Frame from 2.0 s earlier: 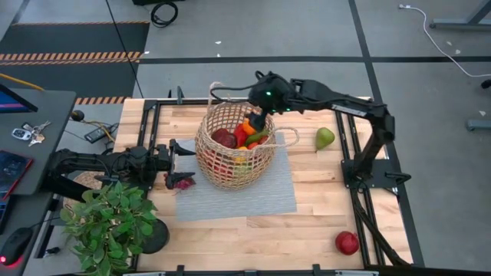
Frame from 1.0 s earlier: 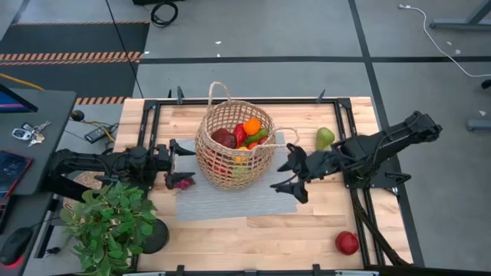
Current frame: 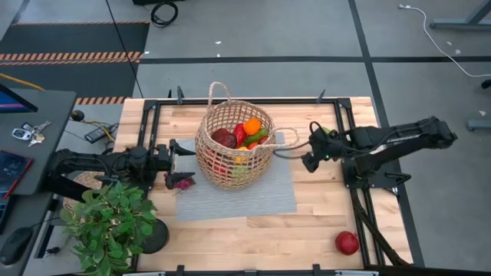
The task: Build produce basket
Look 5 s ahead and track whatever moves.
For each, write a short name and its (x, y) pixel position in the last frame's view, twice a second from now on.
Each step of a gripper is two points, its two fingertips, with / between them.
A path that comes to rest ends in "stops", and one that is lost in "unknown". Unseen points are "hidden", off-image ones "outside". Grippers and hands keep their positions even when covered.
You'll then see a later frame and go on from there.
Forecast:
robot's right gripper: (301, 158)/(312, 147) (300, 143)/(313, 136) (300, 133)/(314, 127) (297, 128)/(310, 122) (300, 124)/(314, 118) (301, 122)/(315, 114) (300, 120)/(315, 113) (308, 131)/(324, 125) (314, 138)/(330, 133) (314, 141)/(328, 137) (312, 139)/(325, 134)

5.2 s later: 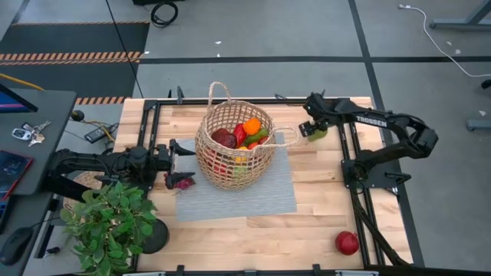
green pear: (318, 130) (307, 120) (296, 110) (285, 100) (274, 111) (264, 121) (260, 119) (260, 109) (260, 112) (261, 118) (265, 136)
robot's right gripper: (308, 130)/(320, 126) (297, 97)/(310, 93) (282, 93)/(290, 86) (280, 101)/(285, 89) (263, 128)/(270, 108) (255, 131)/(257, 120) (253, 138)/(254, 127) (251, 119)/(261, 101) (254, 100)/(259, 91) (263, 120)/(258, 103) (268, 140)/(259, 120)

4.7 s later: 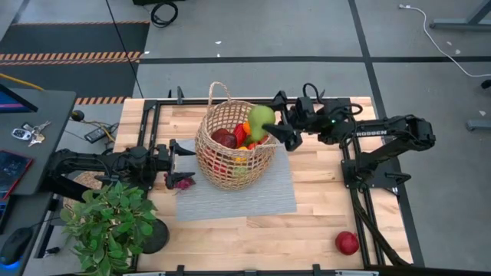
green pear: (261, 120) (268, 147) (263, 151) (258, 142) (249, 128) (231, 120) (230, 127) (234, 132) (239, 135) (243, 139) (243, 139)
robot's right gripper: (263, 124)/(258, 106) (274, 152)/(261, 133) (268, 158)/(256, 139) (278, 173)/(262, 157) (246, 132)/(247, 114) (222, 127)/(225, 111) (222, 137)/(221, 122) (232, 143)/(232, 129) (234, 136)/(234, 118) (250, 185)/(247, 165) (297, 221)/(304, 202)

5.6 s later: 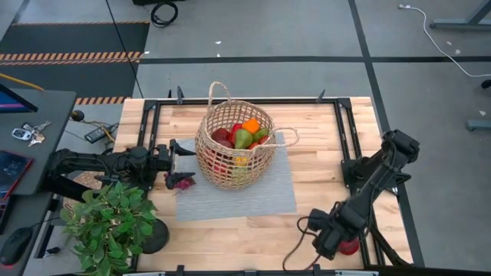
red pomegranate: (347, 243) (347, 243) (347, 243) hidden (345, 240) (343, 232) (345, 229) (307, 216) (269, 202) (248, 185) (238, 164)
robot's right gripper: (327, 247)/(335, 229) (341, 251)/(338, 230) (338, 240)/(331, 218) (354, 246)/(337, 227) (354, 250)/(338, 231) (350, 243)/(335, 226) (351, 239)/(337, 224) (328, 242)/(316, 225) (267, 218)/(259, 201) (236, 194)/(234, 170) (229, 179)/(229, 153)

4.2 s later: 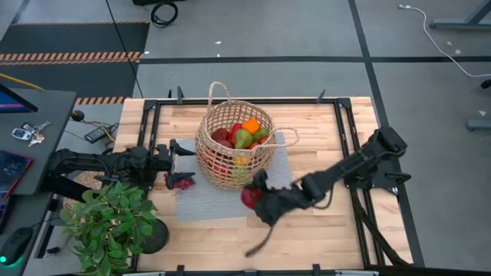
red pomegranate: (253, 197) (244, 177) (238, 155) (248, 128) (261, 116) (262, 117) (263, 116) (264, 119) (264, 123) (264, 123) (261, 121)
robot's right gripper: (250, 208)/(244, 189) (231, 189)/(231, 164) (227, 167)/(229, 141) (236, 139)/(242, 115) (251, 125)/(257, 105) (247, 131)/(254, 111) (251, 127)/(256, 103) (259, 132)/(253, 111) (261, 132)/(254, 118) (259, 132)/(253, 113) (254, 134)/(250, 116)

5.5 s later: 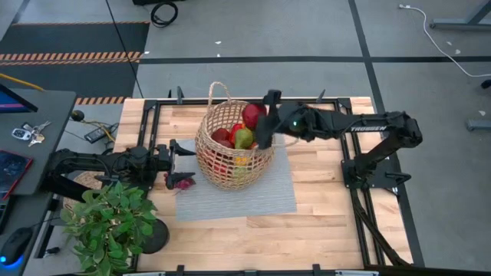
red pomegranate: (255, 116) (253, 110) (251, 111) (242, 120) (237, 117) (236, 119) (235, 122) (233, 122) (230, 122) stops
robot's right gripper: (245, 126)/(249, 103) (240, 116)/(248, 102) (239, 114)/(245, 104) (232, 131)/(237, 118) (227, 127)/(235, 114) (231, 127)/(239, 114) (229, 128)/(237, 114) (245, 119)/(251, 100) (282, 142)/(286, 122) (316, 174)/(310, 151) (324, 184)/(315, 162)

